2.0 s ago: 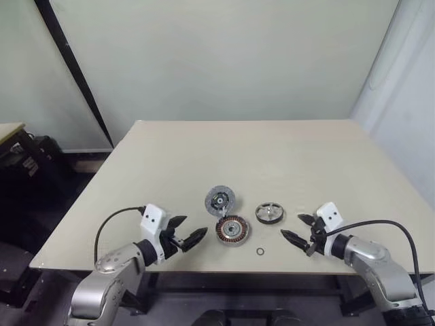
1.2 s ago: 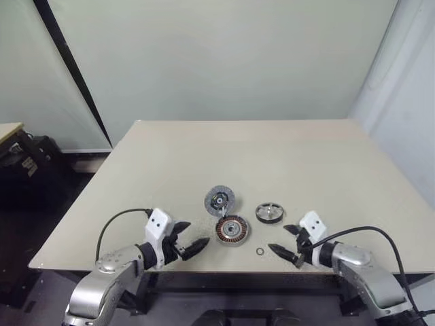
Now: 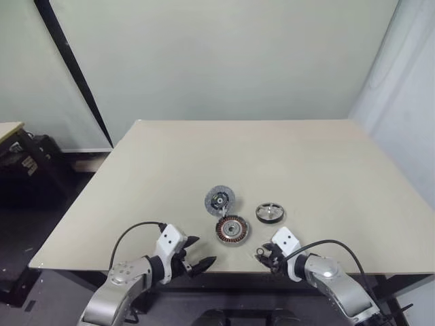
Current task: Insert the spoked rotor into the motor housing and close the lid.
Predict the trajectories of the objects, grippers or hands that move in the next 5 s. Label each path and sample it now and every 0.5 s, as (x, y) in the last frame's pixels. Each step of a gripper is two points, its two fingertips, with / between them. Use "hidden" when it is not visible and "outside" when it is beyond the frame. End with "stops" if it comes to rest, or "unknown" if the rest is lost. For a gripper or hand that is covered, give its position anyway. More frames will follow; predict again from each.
small black ring: (260, 251) (255, 244) (232, 225) (230, 228) stops
left gripper: (217, 257)/(200, 238) (217, 256)/(200, 237) (212, 249)/(195, 232) stops
right gripper: (256, 255)/(262, 246) (251, 245)/(256, 240) (229, 226)/(234, 222) (228, 230)/(233, 225) (227, 231)/(232, 226) (227, 231)/(232, 226) (227, 231)/(232, 226) (227, 231)/(232, 226) (226, 232)/(231, 226) stops

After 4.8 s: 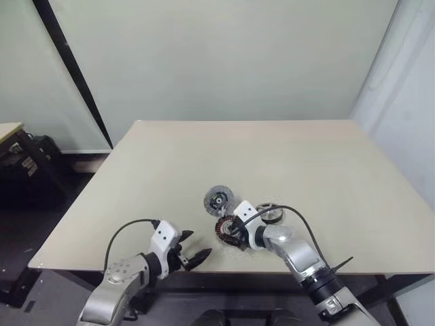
spoked metal rotor: (270, 213) (270, 213) (270, 213) (269, 213) (269, 213) (267, 213) (253, 208) (234, 216) (224, 225) (222, 227) (221, 232)
right gripper: (222, 236)/(230, 225) (225, 227)/(230, 223) (228, 230)/(232, 225) (247, 221)/(250, 217) (265, 213)/(267, 208) (272, 212)/(273, 208) (262, 208)/(264, 205) (241, 214)/(243, 211) (230, 221)/(232, 218) (228, 224)/(230, 220) (225, 223)/(227, 220)

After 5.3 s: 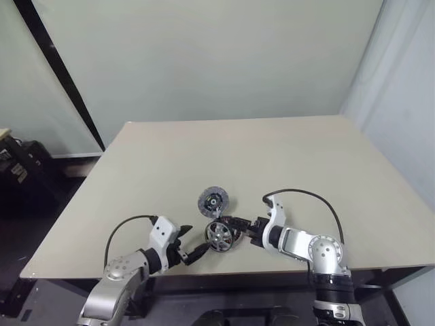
spoked metal rotor: (220, 236) (214, 236) (216, 236) (215, 236) (216, 235) (216, 235) (216, 232) (218, 229) (217, 225) (218, 224) (220, 227)
right gripper: (222, 221)/(224, 218) (219, 235)/(221, 231) (222, 234)/(224, 231) (229, 224)/(232, 221) (221, 228)/(224, 225) (221, 231)/(223, 228) (222, 230)/(224, 226) (226, 225)/(228, 221) (223, 221)/(226, 218) (223, 220)/(226, 218) (227, 223)/(229, 219)

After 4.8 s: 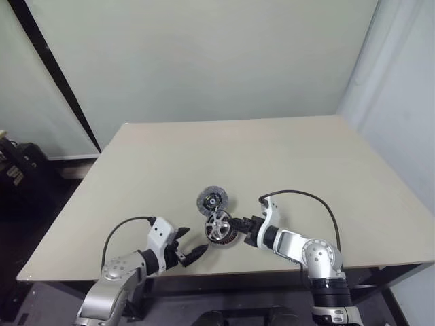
left gripper: (209, 244)/(191, 228) (209, 244)/(191, 228) (209, 244)/(191, 228) (208, 245)/(190, 229) (208, 245)/(189, 230) (208, 244)/(189, 229) (207, 244)/(189, 229) (204, 250)/(187, 234) stops
right gripper: (228, 223)/(230, 219) (225, 223)/(227, 219) (231, 211)/(245, 206) (229, 225)/(238, 219) (229, 234)/(236, 225) (236, 240)/(242, 221) (243, 247)/(247, 217) (236, 258)/(237, 225) (237, 260)/(235, 228) (236, 257)/(234, 227) (232, 251)/(233, 224)

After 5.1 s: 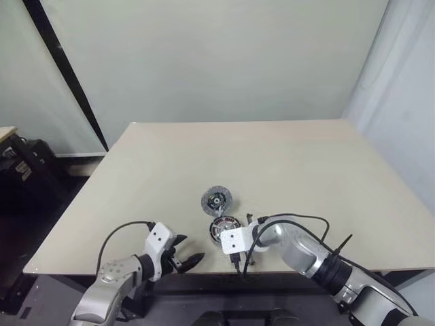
spoked metal rotor: (225, 230) (226, 228) (220, 228) (220, 228) (220, 228) (219, 229) stops
motor housing with copper coils: (226, 232) (226, 230) (221, 230) (221, 230) (221, 230) (219, 231) stops
round grey hinged lid: (217, 201) (228, 200) (239, 202) (241, 204) (243, 206) (239, 205) (236, 205) (236, 206) (235, 206) (216, 226) (217, 225)
left gripper: (205, 253)/(188, 236) (206, 253)/(188, 236) (207, 250)/(190, 234) (206, 248)/(188, 232) (205, 247)/(186, 231) (204, 248)/(185, 233) (203, 249)/(184, 234) (199, 242)/(181, 231) (194, 223)/(191, 222) (188, 223)/(186, 222) (188, 224)/(185, 223)
right gripper: (230, 249)/(233, 224) (225, 246)/(231, 219) (209, 237)/(226, 215) (208, 235)/(226, 214) (207, 235)/(225, 213) (200, 235)/(220, 209) (191, 234)/(213, 205) (209, 200)/(230, 182) (253, 189)/(260, 182) (213, 232)/(226, 219) (211, 232)/(226, 215)

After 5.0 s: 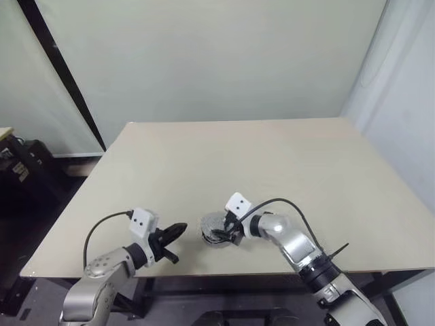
left gripper: (188, 224)/(185, 223) (186, 232)/(184, 230) (185, 237)/(182, 236) (184, 239)/(181, 238) (191, 239)/(188, 238) (199, 235)/(197, 233) (200, 234)/(198, 233) (201, 232)/(198, 230) (202, 231)/(200, 229) stops
right gripper: (211, 232)/(226, 215) (217, 232)/(225, 209) (215, 237)/(217, 213) (211, 237)/(216, 213) (211, 240)/(214, 216) (210, 237)/(214, 217) (210, 237)/(215, 216) (209, 236)/(213, 215) (209, 235)/(213, 214) (207, 233)/(213, 211) (217, 201)/(219, 198)

